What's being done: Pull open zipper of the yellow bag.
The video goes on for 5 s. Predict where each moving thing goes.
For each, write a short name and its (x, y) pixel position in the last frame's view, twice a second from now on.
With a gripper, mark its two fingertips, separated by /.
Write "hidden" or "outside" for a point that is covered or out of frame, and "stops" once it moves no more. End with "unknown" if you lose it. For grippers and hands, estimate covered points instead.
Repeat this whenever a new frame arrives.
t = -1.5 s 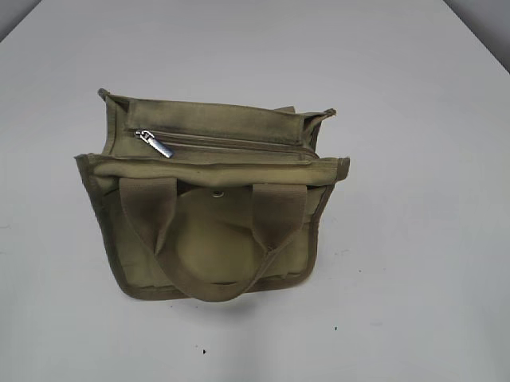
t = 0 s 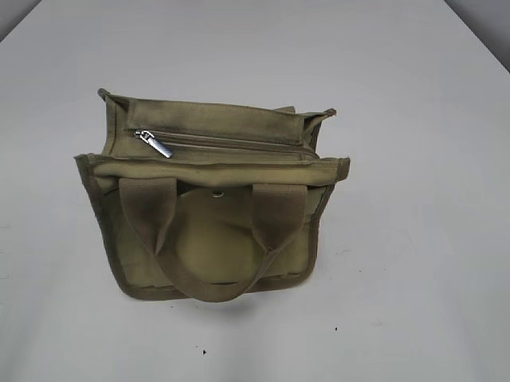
yellow canvas bag: (211, 196) (211, 196) (212, 196) (214, 195) (216, 195) (219, 195) (221, 198) (222, 199) (219, 198) (213, 195) (213, 195)
robot's left gripper: outside (2, 141)/(20, 121) (125, 136)/(145, 120) (163, 122)/(173, 114) (178, 110)/(178, 109) (181, 109)/(181, 108) (183, 112)/(184, 112) (181, 116)/(181, 115) (173, 120)/(183, 109) (2, 94)/(41, 90) outside
robot's right gripper: outside outside (360, 192)/(397, 153) (206, 144)/(238, 105) (169, 143)/(193, 115) (174, 144)/(184, 133) (202, 153)/(202, 153) (343, 168)/(343, 167) (348, 166)/(365, 158) (467, 204)/outside outside

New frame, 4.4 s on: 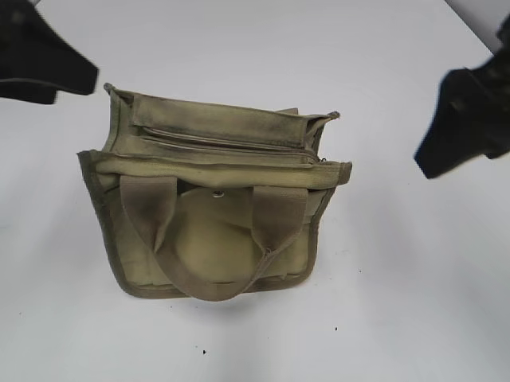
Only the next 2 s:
robot's left gripper: (59, 92)/(94, 84) outside stops
robot's right gripper: (425, 175)/(476, 152) outside outside stops

